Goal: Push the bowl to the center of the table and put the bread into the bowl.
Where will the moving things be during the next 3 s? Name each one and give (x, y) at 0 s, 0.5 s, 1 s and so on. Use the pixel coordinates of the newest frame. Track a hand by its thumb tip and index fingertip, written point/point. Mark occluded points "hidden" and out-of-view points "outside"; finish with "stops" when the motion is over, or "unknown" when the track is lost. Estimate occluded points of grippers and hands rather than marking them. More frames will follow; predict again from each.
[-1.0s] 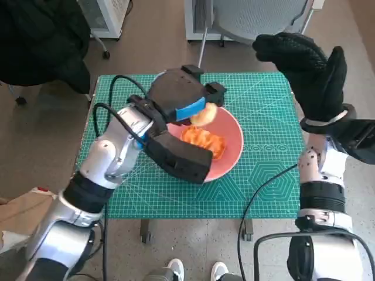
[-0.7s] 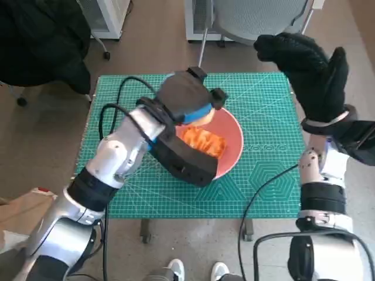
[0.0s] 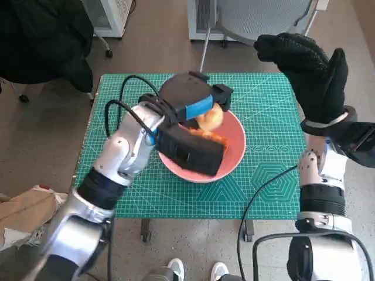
round bread bun: (208, 117) (211, 120) (213, 124) (216, 126) stops
left robot hand: (196, 125)/(226, 108) (197, 129)/(227, 103) (198, 133)/(228, 98) (198, 131)/(224, 86) (191, 108)/(199, 44) (184, 85)/(175, 3) (164, 84)/(158, 17)
right robot hand: (339, 50)/(257, 44) (338, 51)/(256, 45) (337, 52)/(256, 46) (337, 52)/(256, 47) (341, 49)/(259, 42) (346, 47)/(261, 37) (341, 48)/(259, 36)

